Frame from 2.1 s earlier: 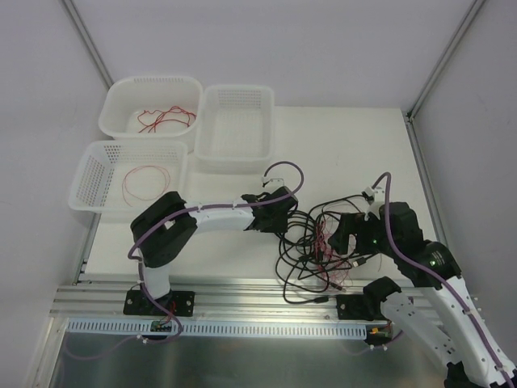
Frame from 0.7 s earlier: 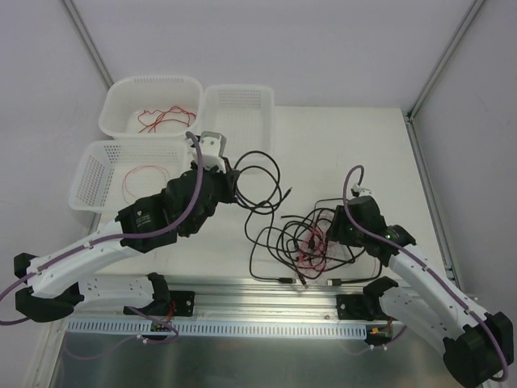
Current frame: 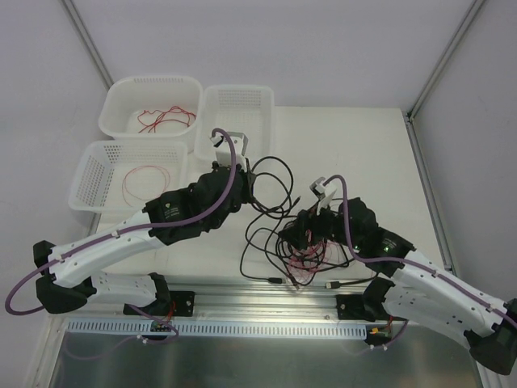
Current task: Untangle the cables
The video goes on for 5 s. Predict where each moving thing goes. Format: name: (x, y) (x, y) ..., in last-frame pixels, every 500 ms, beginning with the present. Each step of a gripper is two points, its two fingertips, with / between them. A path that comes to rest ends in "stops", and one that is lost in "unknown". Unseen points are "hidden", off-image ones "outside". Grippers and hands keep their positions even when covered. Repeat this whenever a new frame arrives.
short coiled black cable: (271, 188) (271, 188) (254, 195) (244, 202) (245, 208) (250, 215) (256, 220) (256, 219) (246, 209) (240, 211) (250, 215)
kinked black USB cable: (272, 250) (272, 250) (299, 210) (311, 195) (300, 218) (294, 235) (294, 240) (294, 238) (302, 224) (325, 207) (333, 208)
long black cable with silver plug: (329, 251) (329, 251) (330, 243) (330, 240) (326, 245) (325, 248) (326, 249) (326, 248) (324, 245) stops
tangle of thin red wire: (307, 253) (307, 253) (313, 248) (318, 246) (321, 250) (324, 252) (326, 253) (326, 253) (326, 252) stops
robot's left gripper: (253, 174)/(255, 174) (251, 178)/(253, 178) (219, 187)/(221, 187) (206, 191)/(207, 191) (212, 192)/(213, 192) (236, 206)/(237, 206) (240, 210)/(242, 210) (240, 210)/(241, 210) (225, 206)/(227, 207) (207, 213)/(208, 213) (223, 217)/(224, 218)
robot's right gripper: (279, 233)/(293, 222) (277, 219)/(277, 219) (334, 204)/(334, 204) (438, 188)/(438, 188) (360, 216)/(379, 214) (303, 229)/(324, 216) (296, 204)/(316, 192) (292, 193)/(299, 187) (317, 182)/(318, 182) (389, 160)/(390, 160) (372, 149)/(373, 149)

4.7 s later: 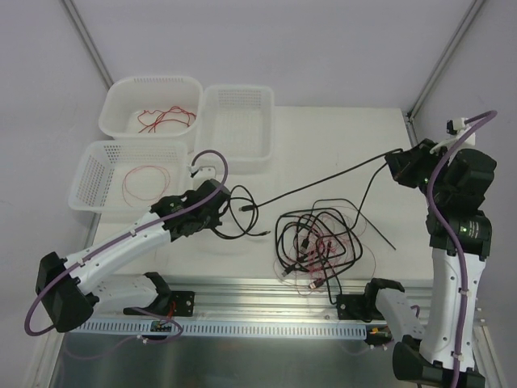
short coiled black cable: (238, 214) (260, 216) (262, 231) (241, 221) (244, 184) (238, 145) (235, 133) (235, 138) (234, 142) stops
kinked black USB cable: (336, 199) (330, 216) (346, 194) (342, 209) (320, 226) (293, 246) (289, 248) stops
robot's left gripper: (210, 217)/(211, 217) (241, 211)/(243, 212) (241, 228)/(242, 228) (218, 217)/(220, 217) (217, 175)/(218, 175) (211, 131)/(213, 131) (211, 96)/(212, 95) (212, 132)/(228, 129) (211, 124)/(239, 120) (247, 215)/(273, 229) (250, 231)/(264, 239)
robot's right gripper: (390, 155)/(390, 155) (361, 151)/(362, 152) (377, 131)/(377, 132) (373, 162)/(374, 162) (350, 208)/(365, 218) (337, 215)/(360, 225) (335, 223)/(359, 229) (332, 228)/(356, 232) (333, 231)/(357, 234) (335, 235)/(360, 238) (333, 238)/(357, 240)

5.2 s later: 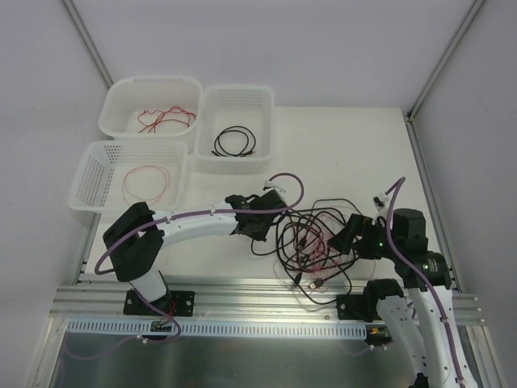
kinked black USB cable: (288, 250) (274, 197) (268, 181) (263, 177) (262, 171) (263, 166) (245, 172) (244, 193) (249, 198) (253, 201) (254, 203)
robot's left gripper: (258, 234)/(259, 234) (251, 186)/(252, 186) (238, 159)/(239, 160) (237, 159)/(238, 159) (228, 162)/(229, 162) (219, 183)/(220, 183) (223, 186)/(224, 186) (239, 199)/(244, 198) (235, 209)/(250, 204) (217, 223)/(235, 214) (216, 221)/(239, 212)
robot's right gripper: (329, 242)/(351, 245) (322, 243)/(343, 247) (312, 244)/(329, 234) (290, 276)/(301, 256) (300, 263)/(300, 263) (335, 190)/(336, 190) (286, 211)/(286, 210) (258, 212)/(259, 212) (257, 224)/(257, 223) (249, 236)/(255, 232) (252, 233)/(274, 218)

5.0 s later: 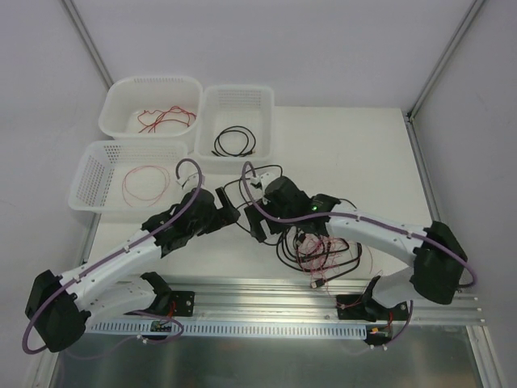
kinked black USB cable: (254, 203) (258, 206) (258, 206) (256, 208) (258, 211) (259, 197) (257, 151) (241, 113) (237, 122) (237, 123) (237, 130)
robot's left gripper: (216, 221)/(239, 212) (231, 201)/(255, 196) (234, 200)/(254, 196) (241, 202)/(251, 200) (245, 202)/(246, 202) (245, 188)/(245, 188) (244, 134)/(245, 134) (222, 92)/(223, 91) (219, 119)/(219, 119) (215, 113)/(216, 112) (210, 102)/(222, 97)
robot's right gripper: (252, 233)/(274, 218) (295, 227)/(322, 214) (325, 230)/(353, 220) (327, 233)/(356, 225) (326, 234)/(356, 226) (331, 235)/(360, 228) (337, 238)/(367, 231) (337, 237)/(367, 231) (329, 238)/(359, 231) (324, 239)/(353, 231) (324, 239)/(354, 232)

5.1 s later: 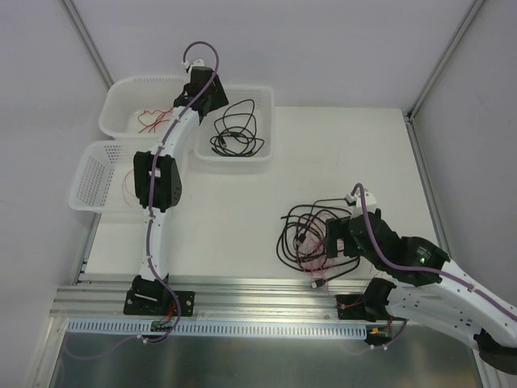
thick looped black USB cable: (300, 246) (300, 246) (300, 246) (279, 236) (269, 230) (269, 229) (269, 229) (269, 229) (274, 228) (268, 223) (253, 209)
long black cable with silver plug: (325, 242) (325, 242) (325, 242) (312, 239) (304, 238) (304, 236) (304, 236) (304, 236) (306, 236) (301, 235) (295, 235)
thin black cable: (344, 220) (344, 220) (344, 220) (338, 217) (331, 218) (330, 218) (330, 218) (330, 218) (330, 218) (327, 218) (325, 218)
tangle of thin red wire: (319, 250) (319, 250) (319, 250) (297, 249) (285, 244) (287, 242) (287, 242) (287, 242) (287, 243) (282, 241) (272, 232)
robot's left gripper: (209, 106)/(224, 100) (216, 134)/(245, 131) (207, 206)/(233, 204) (204, 223)/(230, 220) (205, 230)/(231, 226) (222, 229)/(249, 227) (239, 221)/(258, 219) (242, 218)/(248, 218) (252, 221)/(256, 222) (243, 219)/(244, 219) (235, 194)/(236, 194)
robot's right gripper: (325, 240)/(354, 232) (322, 242)/(351, 235) (310, 257)/(338, 250) (278, 243)/(288, 239) (288, 222)/(288, 222) (335, 233)/(340, 233) (313, 237)/(330, 237) (308, 237)/(328, 234) (305, 239)/(326, 233) (288, 240)/(307, 233) (265, 228)/(285, 225)

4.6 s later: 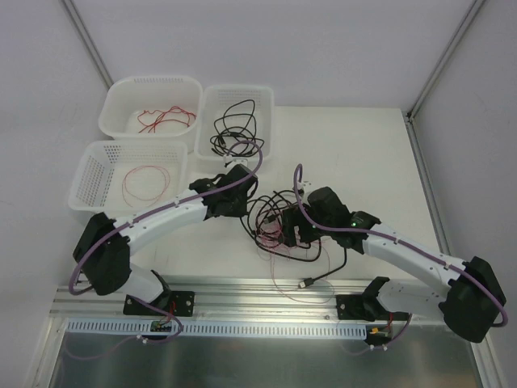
thick looped black USB cable: (265, 221) (251, 211) (246, 241) (245, 264) (251, 270) (253, 269) (259, 253) (248, 188) (235, 178) (243, 193) (251, 200)
long black cable with silver plug: (300, 235) (295, 234) (306, 230) (313, 228) stops
tangle of thin red wire: (279, 240) (272, 231) (284, 232) (292, 233) (289, 234) (289, 234) (288, 233) (287, 229) (284, 228) (279, 230) (278, 231)
robot's left gripper: (241, 211)/(242, 211) (231, 188)/(232, 188) (205, 148)/(206, 148) (216, 177)/(240, 182) (223, 242)/(243, 249) (235, 251)/(242, 254) (248, 242)/(250, 242) (224, 172)/(226, 172) (184, 150)/(186, 150) (222, 187)/(224, 188) (226, 187)/(228, 187)
robot's right gripper: (279, 239)/(298, 232) (269, 228)/(289, 227) (309, 223)/(330, 229) (321, 213)/(345, 215) (305, 235)/(327, 229) (303, 239)/(325, 232) (300, 242)/(323, 237) (307, 245)/(331, 245) (323, 239)/(347, 243) (292, 236)/(308, 225) (269, 244)/(280, 231)

